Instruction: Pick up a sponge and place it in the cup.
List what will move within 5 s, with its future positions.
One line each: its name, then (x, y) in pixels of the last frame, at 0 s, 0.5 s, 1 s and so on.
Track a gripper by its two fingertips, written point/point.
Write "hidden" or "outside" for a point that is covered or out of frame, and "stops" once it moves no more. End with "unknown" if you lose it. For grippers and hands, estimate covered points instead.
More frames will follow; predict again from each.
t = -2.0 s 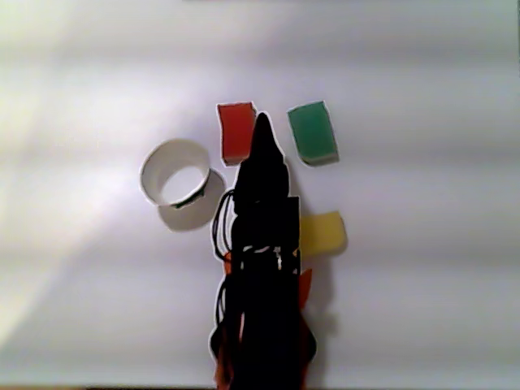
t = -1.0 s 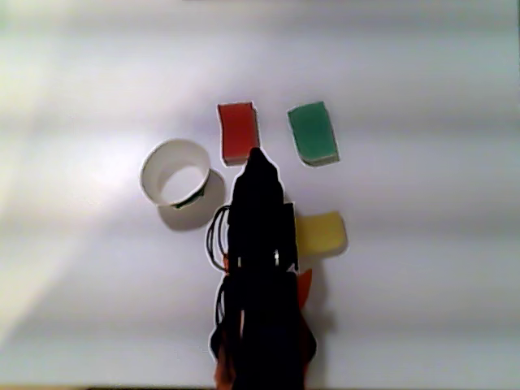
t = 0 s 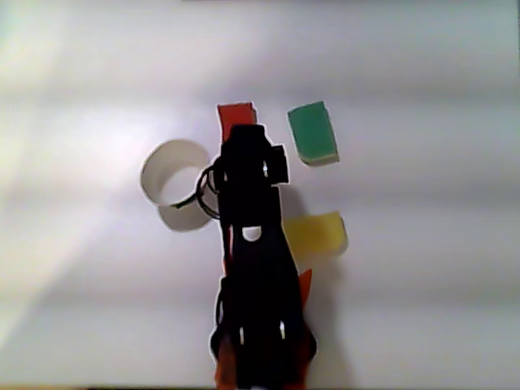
black robot gripper: (246, 172)/(251, 172) (250, 154)/(255, 154) (239, 128)/(245, 128) (231, 113)/(238, 113) (221, 113)/(232, 111) (213, 119)/(231, 115) (216, 132)/(246, 122) (224, 131)/(259, 120) (227, 131)/(266, 120) (224, 134)/(268, 124) (222, 137)/(270, 129)

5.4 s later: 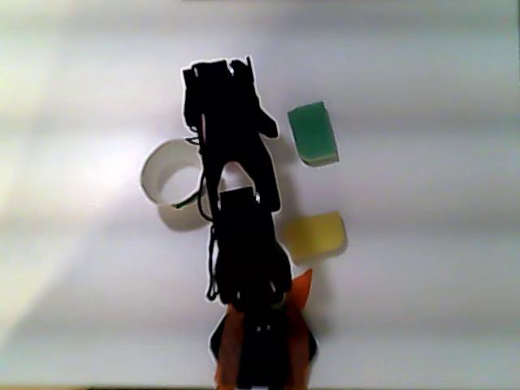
red sponge: (238, 133) hidden hidden hidden hidden (208, 141) (182, 155) (171, 171) (163, 172) (158, 170) (158, 167)
white paper cup: (175, 173) (175, 173) (175, 173) (175, 173) (175, 173) (175, 173) (175, 173) (175, 173) (169, 171) (161, 168) (160, 166)
black robot gripper: (219, 140)/(272, 132) (220, 137)/(262, 132) (222, 135)/(252, 131) (223, 132)/(242, 131) (218, 121)/(237, 122) (203, 137)/(221, 141) (179, 149)/(196, 156) (168, 164)/(185, 172) (161, 164)/(180, 174) (155, 162)/(177, 174) (153, 157)/(179, 169)

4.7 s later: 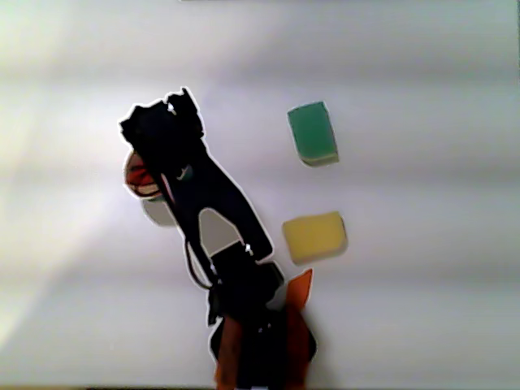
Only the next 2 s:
black robot gripper: (153, 161)/(175, 174) (153, 154)/(182, 167) (158, 135)/(190, 146) outside outside

